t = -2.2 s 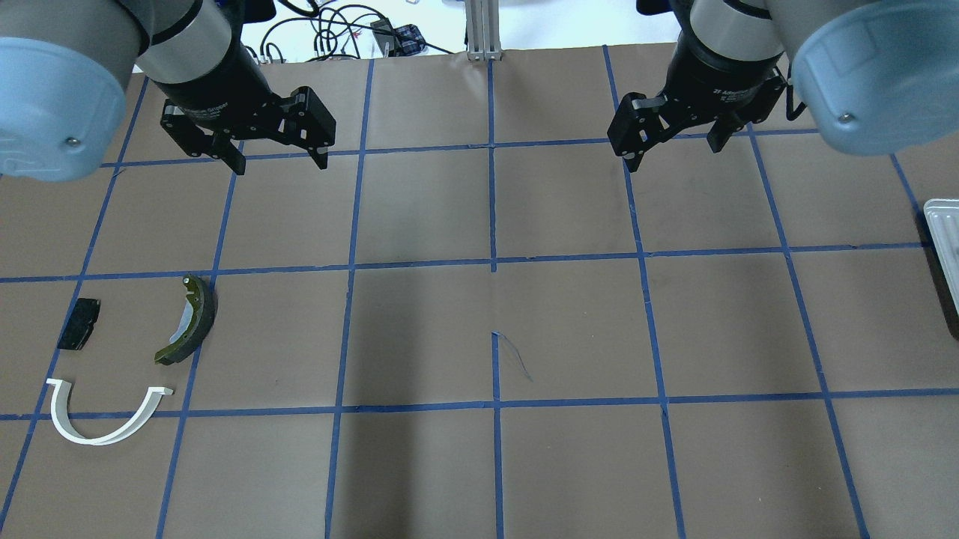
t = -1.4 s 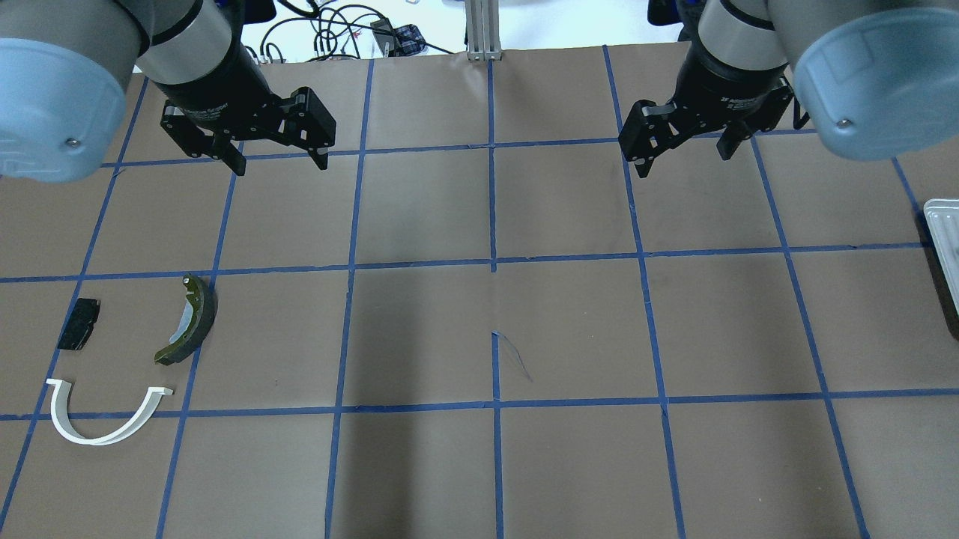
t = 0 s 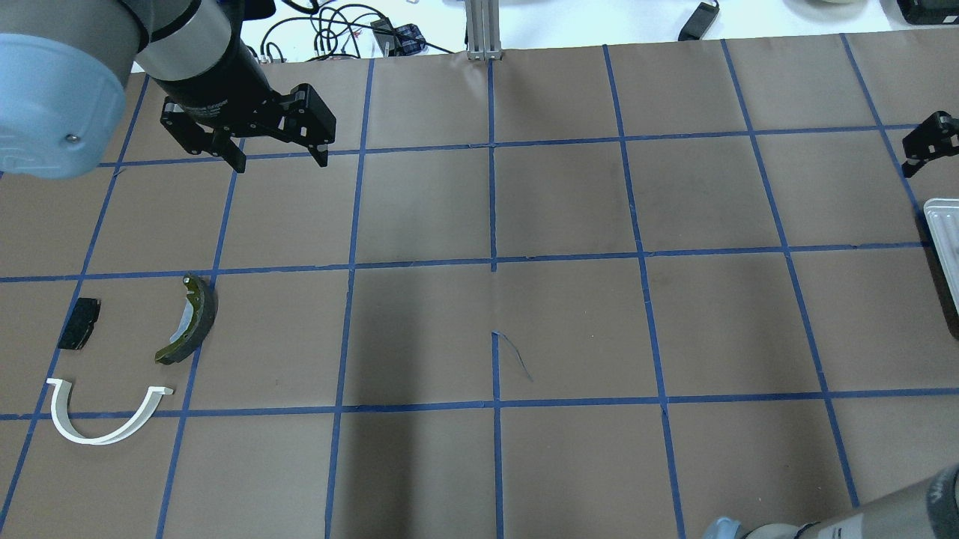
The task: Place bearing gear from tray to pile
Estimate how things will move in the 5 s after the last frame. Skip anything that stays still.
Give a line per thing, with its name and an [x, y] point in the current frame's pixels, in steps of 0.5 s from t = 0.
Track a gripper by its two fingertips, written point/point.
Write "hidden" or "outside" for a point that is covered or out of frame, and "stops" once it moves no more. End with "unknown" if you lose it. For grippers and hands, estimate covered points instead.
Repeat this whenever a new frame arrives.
small black bearing gear: hidden hidden hidden hidden hidden hidden [872, 225] [690, 250] [562, 282] [481, 313] [465, 319]
robot's right gripper: [910, 172]/outside outside outside [954, 241]/outside outside outside [907, 232]/[923, 232] [679, 246]/[695, 243] [515, 297]/[529, 294] [457, 320]/[471, 318] [470, 269]/[512, 261]

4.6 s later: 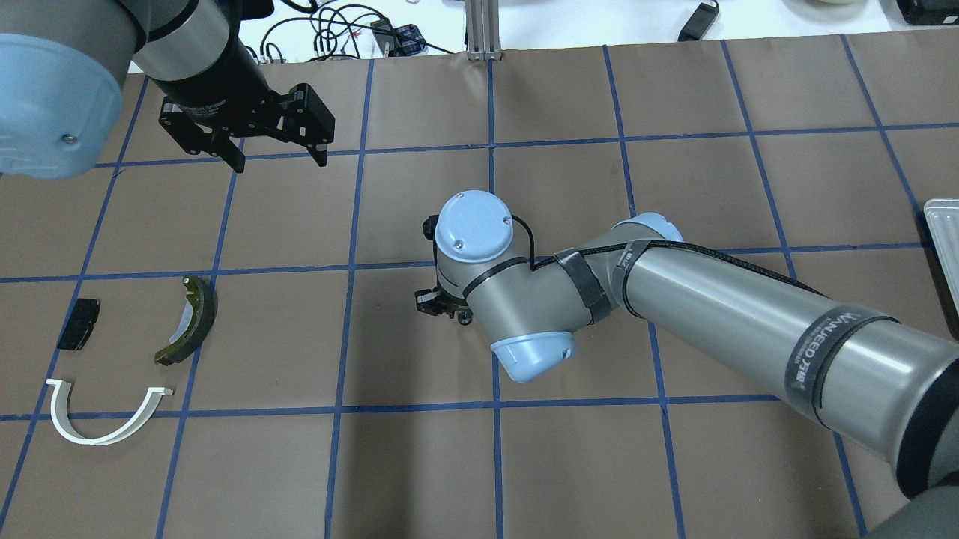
small black bearing gear: [465, 319] [465, 319] [465, 319] [465, 319] [465, 319] [465, 319] [465, 319] [465, 319] [451, 309] [419, 286] [343, 259]
robot's left gripper: [247, 166]/[322, 160] [249, 164]/[323, 157] [304, 208]/[374, 199] [389, 265]/[450, 258] [413, 299]/[469, 294] [430, 320]/[483, 312] [435, 321]/[485, 314] [440, 324]/[483, 318] [455, 322]/[469, 321] [442, 296]/[456, 294] [339, 257]/[354, 255]
robot's right gripper: [452, 313]/[468, 310] [487, 257]/[538, 248] [641, 216]/[697, 205] [835, 223]/[890, 209] outside outside outside outside outside outside outside

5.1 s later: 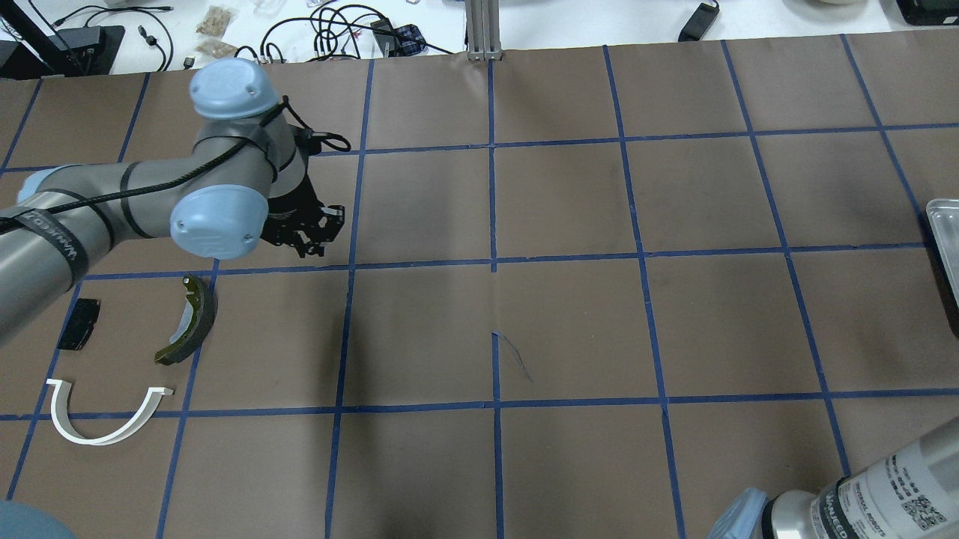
small black bearing gear: [310, 250] [191, 267] [123, 297] [127, 316] [143, 332] [144, 335] [144, 335] [144, 335] [144, 335] hidden hidden
small black bearing gear: hidden [884, 184] [735, 176] [619, 214] [533, 250] hidden hidden [433, 311] stops
robot's left gripper: [306, 253]/[320, 252] [189, 266]/[204, 266] [119, 299]/[134, 299] [125, 322]/[139, 322] [110, 320]/[150, 320] [119, 279]/[174, 282] [178, 260]/[235, 257] [239, 258]/[297, 250] [353, 267]/[408, 260] [402, 287]/[455, 280] [407, 309]/[460, 302]
robot's right gripper: outside [895, 185]/[908, 180] [724, 178]/[736, 172] [581, 226]/[595, 223] [474, 282]/[489, 281] [428, 314]/[442, 314] [429, 298]/[451, 297] [479, 238]/[538, 236] [586, 182]/[655, 184] [651, 147]/[731, 145] [662, 148]/[741, 133]

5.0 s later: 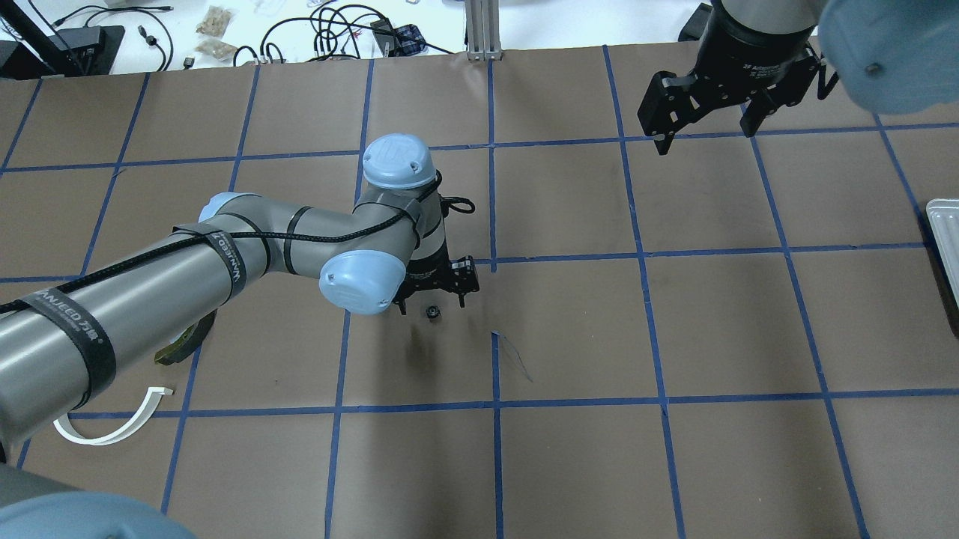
small black bearing gear: [433, 311] [433, 311] [433, 310] [426, 299] [324, 258] [191, 274] [124, 299] [117, 317] [128, 322] [135, 325] [135, 325]
robot's left gripper: [407, 309]/[460, 302] [412, 313]/[464, 306] [423, 314]/[453, 310] [421, 299]/[435, 296] [325, 259]/[339, 258] [185, 274]/[198, 274] [115, 308]/[126, 309] [107, 318]/[131, 321] [76, 284]/[125, 292] [114, 201]/[175, 203] [187, 163]/[262, 160]

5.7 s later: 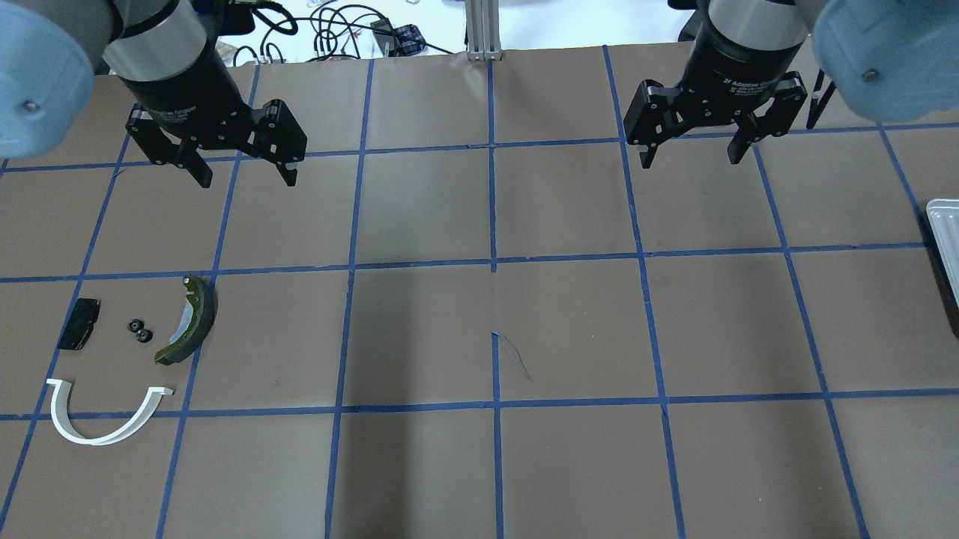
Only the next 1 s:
robot's left gripper: [217, 182]/[294, 179] [214, 196]/[293, 188] [217, 202]/[296, 195]

